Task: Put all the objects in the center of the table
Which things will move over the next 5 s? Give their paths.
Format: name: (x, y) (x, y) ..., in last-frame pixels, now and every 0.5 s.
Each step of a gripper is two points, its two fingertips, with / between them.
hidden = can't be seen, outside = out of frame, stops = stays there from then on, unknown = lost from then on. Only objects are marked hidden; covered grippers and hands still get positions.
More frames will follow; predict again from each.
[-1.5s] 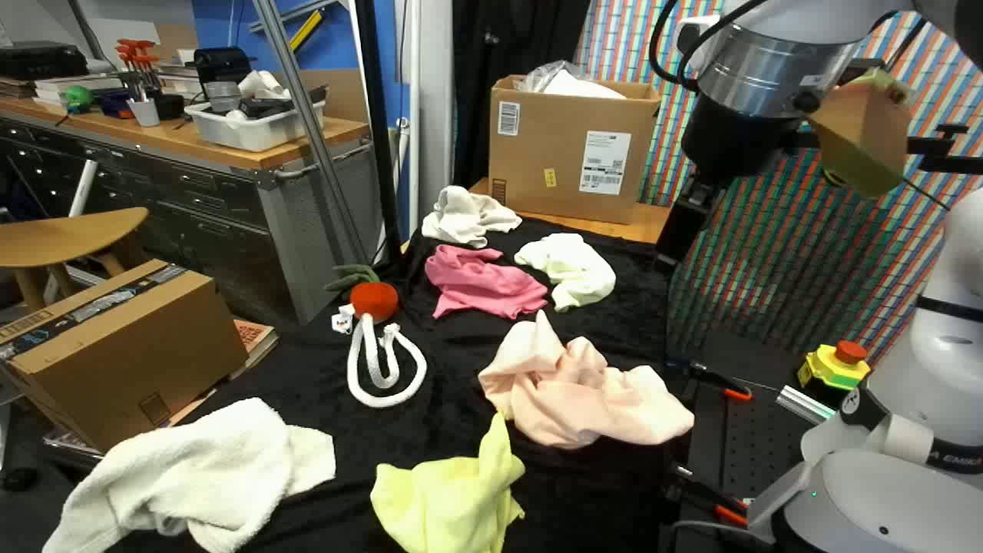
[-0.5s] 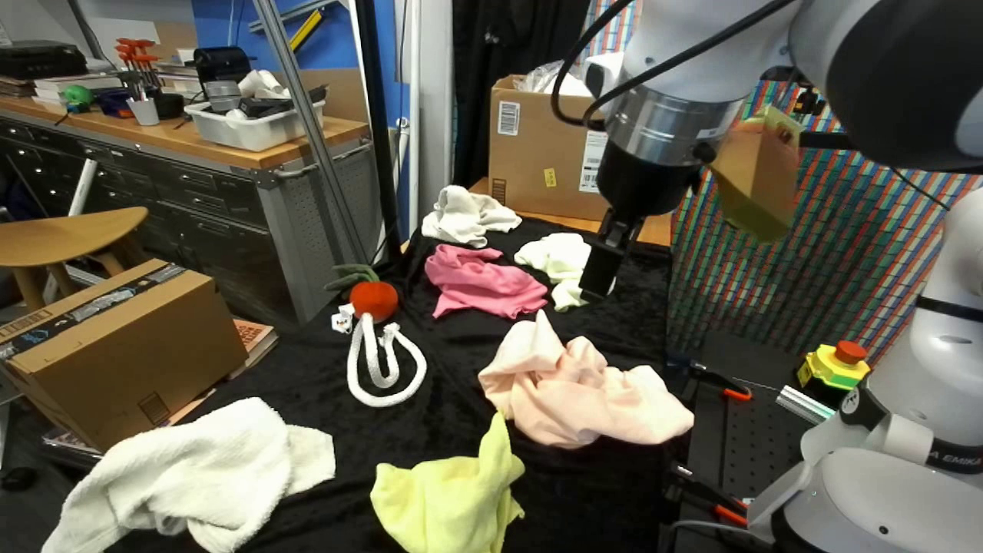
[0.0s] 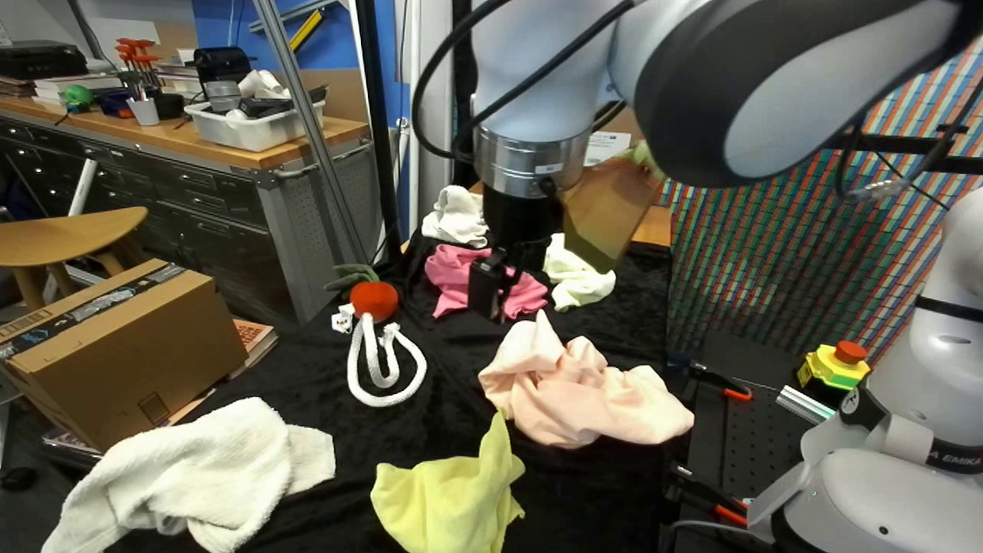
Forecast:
white rope: (384, 363) (384, 363) (384, 363) (384, 363) (384, 363) (384, 363) (384, 362) (383, 360) (382, 357) (382, 352) (383, 341)
gripper: (531, 265)/(494, 315) (450, 291)/(404, 339) (398, 314)/(343, 362) (391, 324)/(335, 366) (395, 316)/(341, 353) (401, 310)/(348, 341) (400, 316)/(355, 343) (383, 327)/(371, 334) (378, 323)/(369, 329) (378, 318)/(371, 322) (381, 293)/(374, 297)

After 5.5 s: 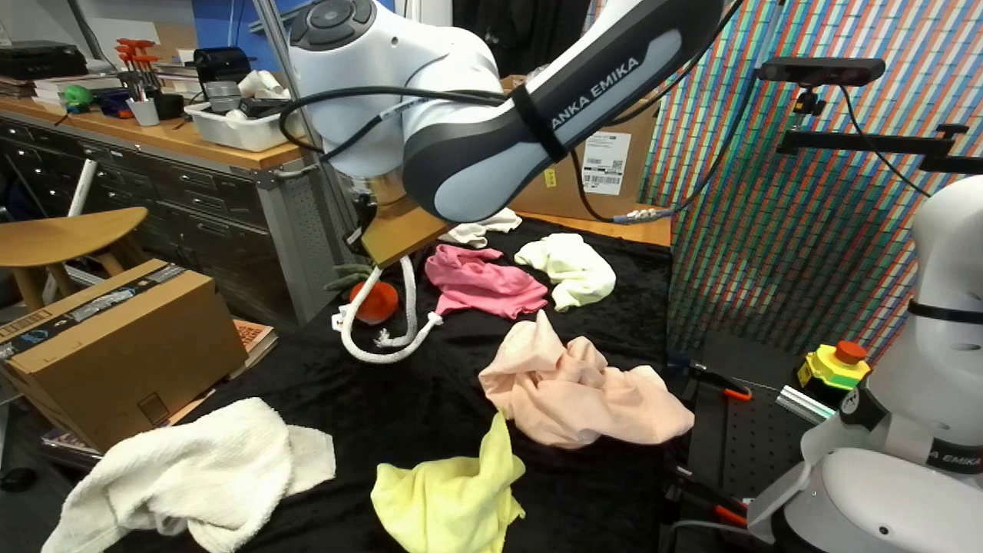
white rope: (387, 312) (425, 263) (468, 295) stops
gripper: (403, 251)/(397, 255) (451, 185)/(444, 188) (499, 124)/(492, 126) (524, 110)/(516, 111) (545, 153)/(503, 166) (542, 150)/(496, 171) (514, 141)/(476, 160) (496, 146)/(465, 166) (488, 171)/(460, 188) (485, 190)/(460, 208) (479, 196)/(456, 214)

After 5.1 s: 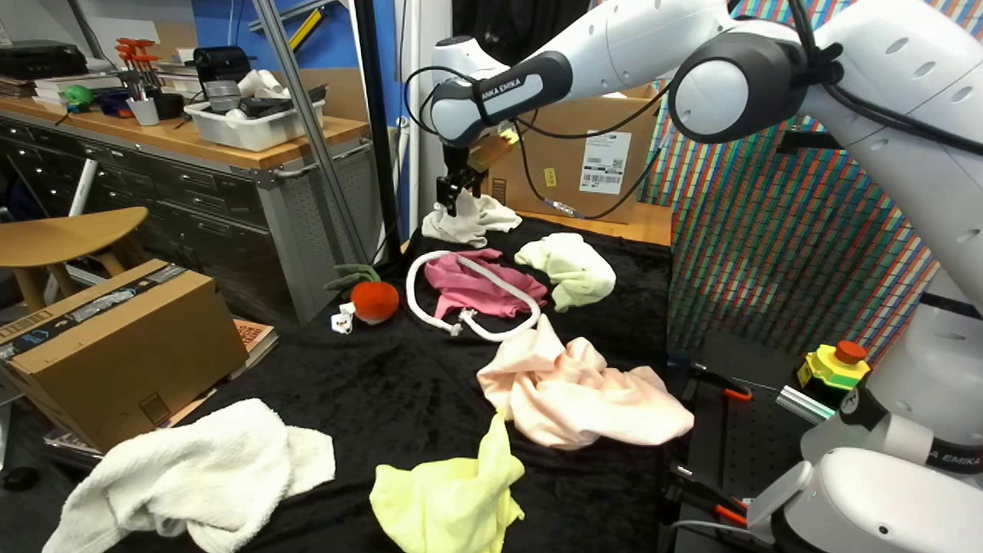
white waffle-weave cloth: (467, 218) (467, 218) (467, 219) (467, 220) (462, 218) (451, 212) (440, 205) (431, 204) (433, 213) (460, 228) (496, 257)
gripper: (477, 197)/(455, 214) (474, 198)/(452, 216) (475, 204)/(455, 220) (468, 214)/(462, 219) (463, 222)/(462, 223) (468, 216)/(468, 217) (451, 191)/(451, 191) (430, 176)/(431, 176) (451, 195)/(452, 195) (491, 212)/(493, 212) (549, 232)/(550, 232)

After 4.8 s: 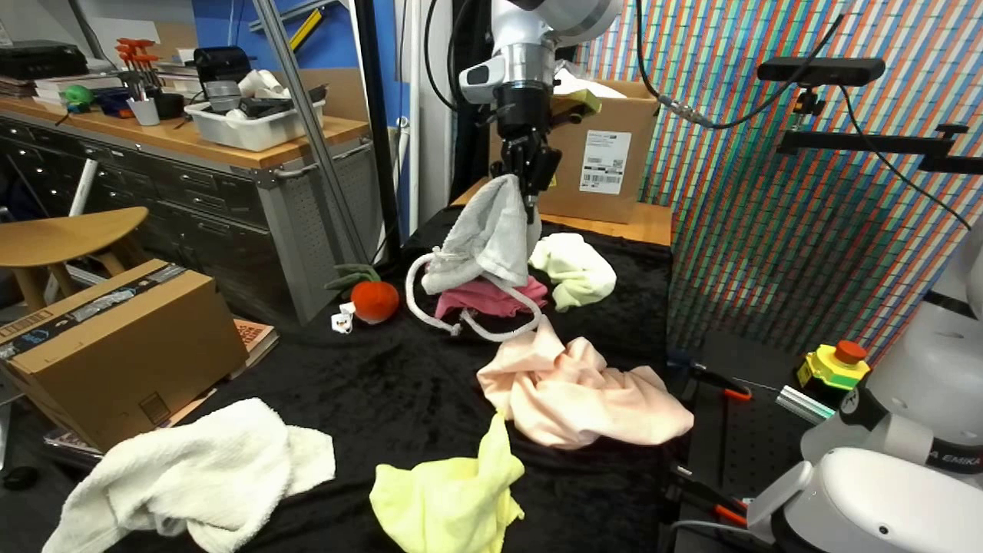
white waffle-weave cloth: (485, 241) (512, 281) (503, 312) (497, 323) stops
gripper: (526, 225)/(528, 225) (556, 255)/(557, 255) (518, 287)/(520, 291) (526, 258)/(523, 285) (527, 238)/(518, 282) (466, 201)/(437, 252) (435, 231)/(403, 293) (386, 287)/(360, 359) (323, 315)/(296, 390) (286, 365)/(257, 441) (249, 386)/(213, 463)

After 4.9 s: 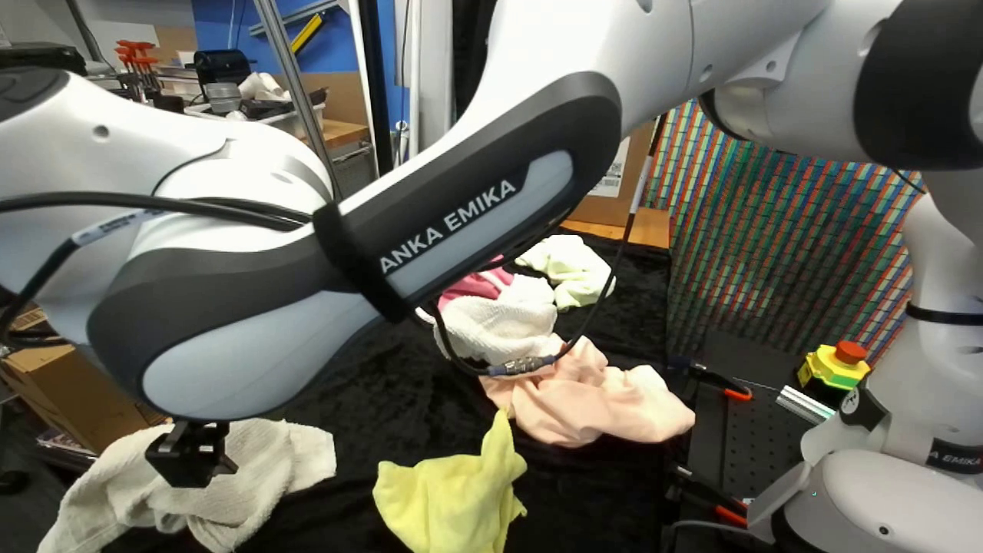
white terry towel: (191, 478) (191, 478) (191, 478) (190, 477) (189, 473) (194, 449) (200, 425) (254, 332) (337, 266) (439, 251) (490, 267)
gripper: (261, 384)/(229, 462) (233, 388)/(190, 462) (253, 410)/(214, 481) (255, 417)/(224, 473) (245, 438)/(238, 452) (249, 434)/(247, 438) (255, 362)/(252, 365) (271, 281)/(268, 283) (357, 219)/(354, 221) (478, 210)/(475, 211) (517, 241)/(514, 242)

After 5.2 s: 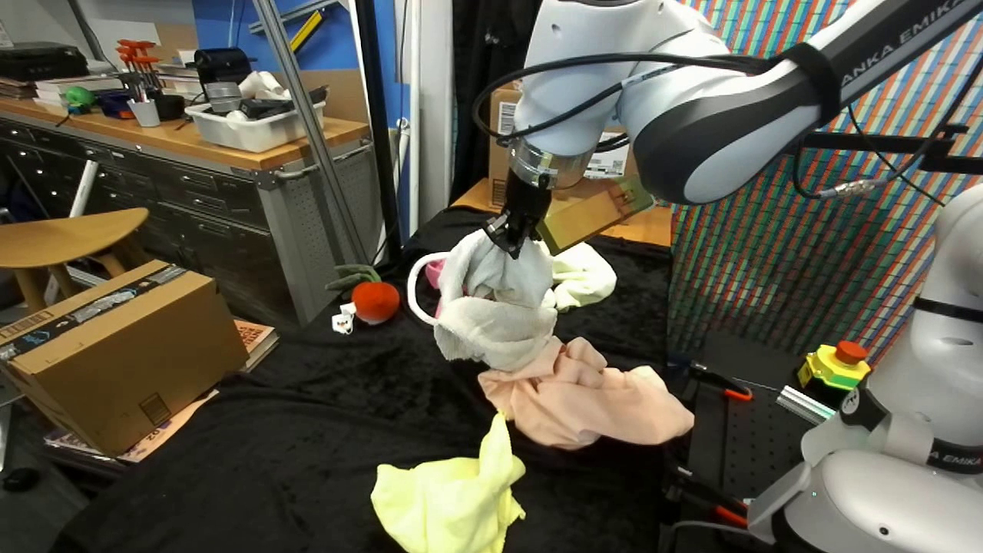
white terry towel: (493, 278) (485, 300) stops
gripper: (515, 250)/(513, 251) (523, 244)/(504, 255) (552, 227)/(511, 246) (585, 225)/(544, 238) (586, 247)/(548, 258) (579, 258)/(543, 271) (583, 253)/(548, 265) (586, 256)/(551, 269) (582, 256)/(548, 268) (575, 254)/(541, 267) (564, 266)/(544, 275)

